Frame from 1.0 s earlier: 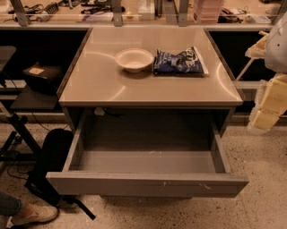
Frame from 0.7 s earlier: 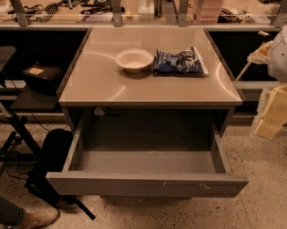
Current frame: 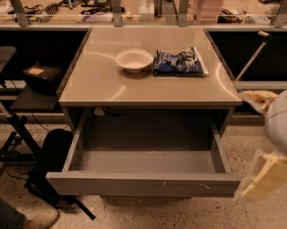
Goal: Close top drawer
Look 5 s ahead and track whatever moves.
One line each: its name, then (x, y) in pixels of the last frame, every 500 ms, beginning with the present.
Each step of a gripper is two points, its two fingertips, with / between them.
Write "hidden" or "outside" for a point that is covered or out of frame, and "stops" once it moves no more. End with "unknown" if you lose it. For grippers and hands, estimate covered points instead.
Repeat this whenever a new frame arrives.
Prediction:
gray drawer: (148, 153) (148, 153) (148, 153) (148, 153) (148, 153) (148, 147) (148, 138) (148, 130) (148, 130) (148, 128) (148, 122)
robot gripper with yellow fingers: (240, 95)/(240, 198) (201, 140)/(203, 221) (185, 164)/(186, 227) (181, 177)/(179, 227) (177, 191)/(173, 227) (175, 184)/(170, 227) (170, 175)/(164, 224) (166, 168)/(159, 219) (167, 170)/(160, 221) (178, 149)/(166, 201) (183, 131)/(169, 178)

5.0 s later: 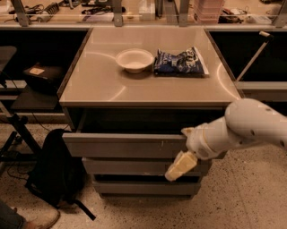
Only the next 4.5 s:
gray drawer: (148, 122) (148, 121) (148, 121) (148, 121) (148, 121) (148, 121) (148, 121) (148, 120) (148, 118) (148, 115)
robot gripper with yellow fingers: (183, 131)/(169, 178) (178, 122)/(165, 159) (179, 119)/(165, 155) (185, 119)/(167, 160) (193, 120)/(169, 170) (194, 129)/(171, 177) (194, 137)/(172, 184) (194, 142)/(173, 186) (191, 137)/(171, 177) (190, 136)/(170, 171)

